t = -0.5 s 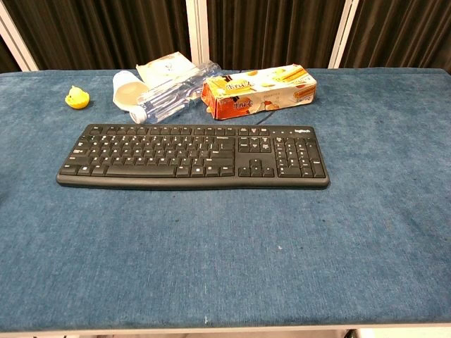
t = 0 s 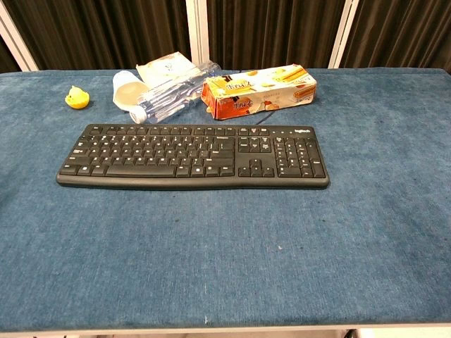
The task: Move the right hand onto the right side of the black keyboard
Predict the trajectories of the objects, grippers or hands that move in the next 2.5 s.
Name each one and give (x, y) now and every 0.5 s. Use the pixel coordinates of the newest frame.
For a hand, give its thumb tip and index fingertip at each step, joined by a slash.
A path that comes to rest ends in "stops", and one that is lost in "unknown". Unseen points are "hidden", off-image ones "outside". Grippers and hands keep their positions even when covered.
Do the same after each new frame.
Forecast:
right robot hand: outside (396, 110)/(349, 75) (316, 124)/(287, 121) (272, 135)/(252, 146) (269, 125)/(249, 135) (277, 106)/(254, 113)

